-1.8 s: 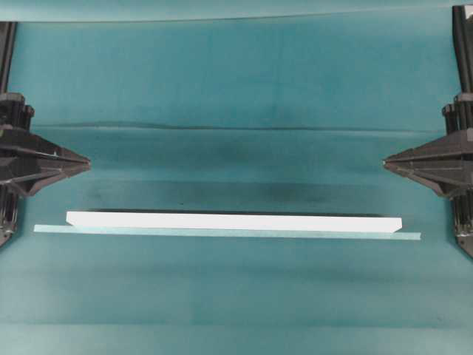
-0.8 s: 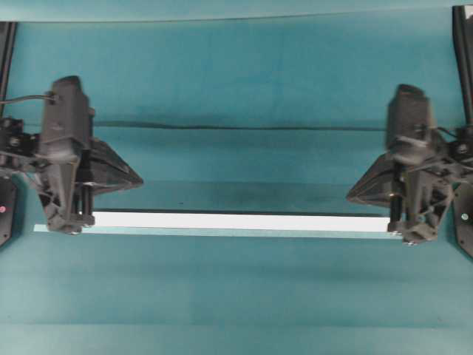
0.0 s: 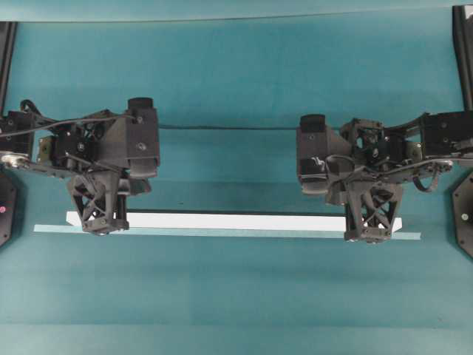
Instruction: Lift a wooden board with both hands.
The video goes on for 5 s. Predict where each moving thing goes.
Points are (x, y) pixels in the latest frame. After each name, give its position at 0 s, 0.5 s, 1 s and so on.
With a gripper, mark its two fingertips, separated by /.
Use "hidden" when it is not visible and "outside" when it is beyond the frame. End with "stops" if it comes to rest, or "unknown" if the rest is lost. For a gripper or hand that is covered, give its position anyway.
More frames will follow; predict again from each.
long white wooden board: (234, 222) (234, 222) (234, 222) (234, 222) (234, 222) (234, 222) (234, 222) (234, 221) (234, 217) (235, 209) (238, 200)
left gripper: (150, 187)/(150, 191) (149, 188)/(148, 212) (149, 191)/(148, 228) (154, 196)/(152, 234) (158, 200)/(157, 236) (160, 203)/(160, 235) (162, 208)/(162, 233) (163, 212)/(163, 228) (160, 207)/(160, 224) (157, 199)/(157, 216) (155, 188)/(155, 208)
right gripper: (325, 198)/(325, 203) (324, 189)/(323, 213) (323, 188)/(322, 225) (319, 198)/(318, 236) (316, 204)/(314, 240) (314, 207)/(313, 238) (312, 211)/(312, 234) (312, 214)/(311, 231) (315, 210)/(314, 227) (322, 202)/(321, 220) (332, 192)/(331, 212)

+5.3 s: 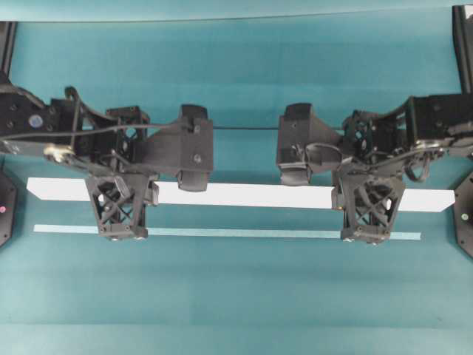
long white wooden board: (240, 195) (241, 175) (242, 156) (242, 146) (242, 142) (243, 140) (245, 154) (244, 172) (241, 184) (239, 193) (236, 204)
left gripper: (154, 183)/(154, 203) (146, 163)/(146, 185) (139, 143)/(139, 167) (136, 133)/(136, 158) (136, 129)/(136, 155) (139, 127)/(139, 153) (149, 144)/(150, 167) (157, 163)/(158, 184) (160, 174)/(161, 193) (162, 184)/(163, 202) (163, 195)/(164, 212)
right gripper: (337, 187)/(336, 208) (351, 166)/(350, 189) (364, 144)/(363, 170) (368, 134)/(367, 160) (368, 129)/(367, 156) (367, 127)/(367, 153) (356, 141)/(356, 165) (342, 160)/(341, 181) (330, 174)/(329, 193) (320, 185)/(319, 202) (315, 197)/(314, 214)

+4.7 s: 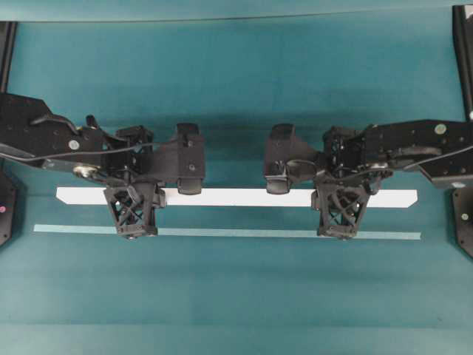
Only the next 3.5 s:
long white wooden board: (236, 197) (236, 208) (236, 216) stops
left gripper: (161, 189)/(162, 206) (165, 199)/(166, 216) (165, 207)/(166, 224) (165, 209)/(165, 226) (165, 209)/(166, 226) (166, 209)/(166, 226) (165, 208)/(165, 226) (160, 199)/(161, 237)
right gripper: (316, 190)/(316, 207) (314, 202)/(313, 219) (310, 210)/(310, 227) (308, 214)/(308, 230) (309, 215)/(308, 231) (310, 215)/(309, 231) (309, 211)/(308, 231) (307, 197)/(306, 234)

